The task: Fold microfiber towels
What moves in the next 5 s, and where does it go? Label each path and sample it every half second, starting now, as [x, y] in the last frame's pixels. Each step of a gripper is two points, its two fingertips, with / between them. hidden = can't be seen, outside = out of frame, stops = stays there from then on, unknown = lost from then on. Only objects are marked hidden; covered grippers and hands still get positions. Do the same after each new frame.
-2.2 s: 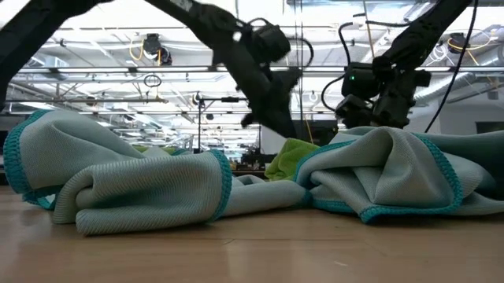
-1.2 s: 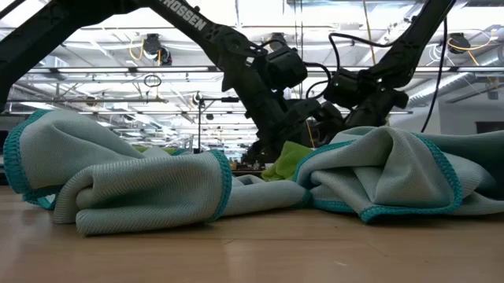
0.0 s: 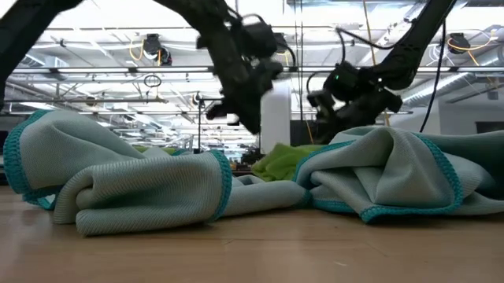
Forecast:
green microfiber towel: [290, 162] [291, 109] [291, 64] [291, 49] [273, 55] [244, 63] [216, 71] [170, 89] [141, 111] [135, 127] [132, 135]
robot's left gripper: [257, 135]/[258, 133] [236, 85]/[253, 70] [243, 34]/[257, 9] [264, 43]/[275, 12] [281, 61]/[289, 28] [284, 43]/[285, 30] [241, 56]/[241, 55] [165, 82]/[165, 82] [139, 105]/[139, 104] [132, 122]/[133, 121] [124, 137]/[125, 136]
robot's right gripper: [309, 156]/[309, 156] [298, 94]/[298, 94] [301, 35]/[301, 36] [300, 30]/[300, 30] [300, 29]/[300, 30] [300, 29]/[300, 30] [303, 28]/[304, 51] [310, 24]/[310, 51] [311, 26]/[311, 47] stops

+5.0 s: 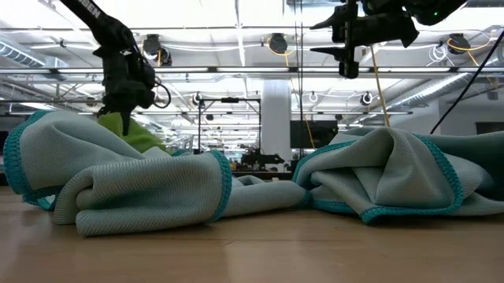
green microfiber towel: [132, 135] [132, 135] [130, 138] [127, 142] stops
robot's left gripper: [124, 137]/[125, 136] [111, 128]/[119, 124] [121, 109]/[128, 106] [118, 132]/[121, 132] [96, 162]/[98, 162] [108, 125]/[110, 125] [121, 82]/[122, 82] [135, 60]/[137, 58] [119, 90]/[135, 84] [108, 157]/[140, 144] [98, 173]/[128, 162]
robot's right gripper: [311, 29]/[311, 47] [311, 29]/[311, 47] [313, 37]/[314, 55] [313, 37]/[314, 56] [313, 37]/[314, 56] [313, 37]/[314, 56] [315, 33]/[315, 52] [316, 35]/[315, 54] [319, 48]/[323, 67] [328, 37]/[335, 57] [329, 43]/[337, 62]

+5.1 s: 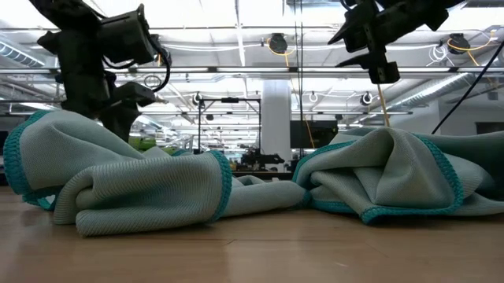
pale blue towel with teal trim: [181, 171] [181, 171] [181, 171] [181, 171] [181, 171] [181, 171] [177, 169] [166, 132] [183, 105] [172, 108] [213, 84]
robot's left gripper: [93, 174]/[124, 163] [63, 172]/[95, 163] [70, 193]/[80, 190] [152, 112]/[152, 112] [110, 116]/[115, 114] [84, 169]/[110, 162] [118, 172]/[119, 172] [173, 68]/[173, 68] outside [183, 0]/outside outside
robot's right gripper: [330, 42]/[337, 62] [332, 40]/[339, 61] [337, 48]/[344, 68] [326, 50]/[332, 69] [320, 42]/[326, 63] [323, 33]/[330, 55] [323, 32]/[330, 54] [304, 28]/[310, 49] outside/[248, 20] outside/[221, 37] outside/[229, 27]

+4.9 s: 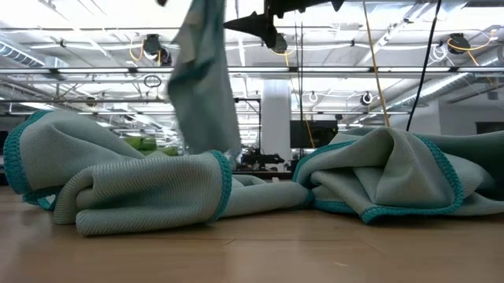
pale blue towel with teal trim: [204, 83] [247, 86] [228, 93] [227, 93] [227, 93] [238, 108] [249, 123] [285, 137] [295, 140] stops
robot's left gripper: outside outside outside outside outside [228, 20]/[229, 19] [210, 66]/[220, 55] [205, 108]/[209, 102] [237, 124]/[243, 119] [245, 147]/[245, 144] [247, 158]/[247, 157]
robot's right gripper: outside/[227, 23] [237, 42]/[247, 58] [231, 31]/[238, 51] [226, 49]/[238, 68] [221, 62]/[223, 64] [249, 59]/[249, 59] [294, 40]/[294, 40] [325, 53]/[325, 53] [334, 56]/[334, 56] stops

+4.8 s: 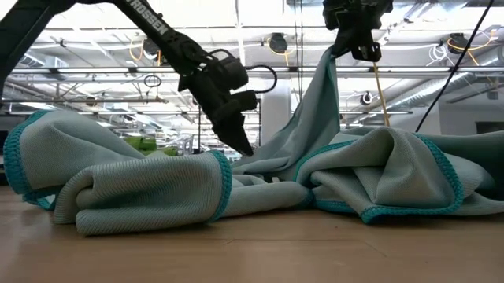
pale blue towel with teal trim: [295, 140] [288, 138] [307, 97] [320, 72] [297, 150] [301, 153] [311, 71] [317, 32] [308, 135] [315, 147] [323, 157]
robot's left gripper: [251, 157]/[252, 154] [244, 130]/[244, 130] outside [222, 18]/[223, 18] [251, 117]/[252, 117] [278, 106]/[279, 106] outside outside [251, 104]/[251, 103] [273, 101]/[273, 101] [258, 124]/[267, 120]
robot's right gripper: [334, 54]/[334, 54] [334, 58]/[334, 58] outside [363, 1]/[363, 1] [361, 107]/[361, 107] [360, 105]/[360, 105] [353, 2]/[353, 2] outside [379, 80]/[379, 80] [388, 97]/[388, 97] [381, 96]/[381, 96]

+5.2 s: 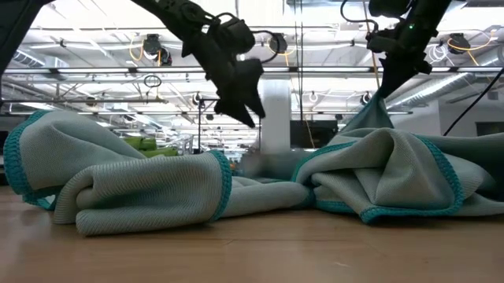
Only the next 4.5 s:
pale blue towel with teal trim: [327, 160] [329, 163] [331, 166] [331, 166] [331, 165] [330, 152] [327, 124] [318, 116] [302, 136] [286, 156]
robot's left gripper: [255, 126]/[264, 116] [253, 126]/[260, 119] [263, 144]/[267, 148] [262, 167]/[266, 172] [262, 174]/[263, 176] [262, 117]/[262, 117] outside [240, 64]/[240, 64] [242, 94]/[242, 94] [231, 115]/[231, 115]
robot's right gripper: [381, 97]/[381, 97] [381, 96]/[381, 96] [380, 96]/[380, 96] [380, 96]/[380, 96] [380, 96]/[380, 96] [380, 78]/[380, 78] [378, 7]/[378, 7] [354, 59]/[354, 59] [352, 100]/[352, 100] [348, 114]/[348, 114]

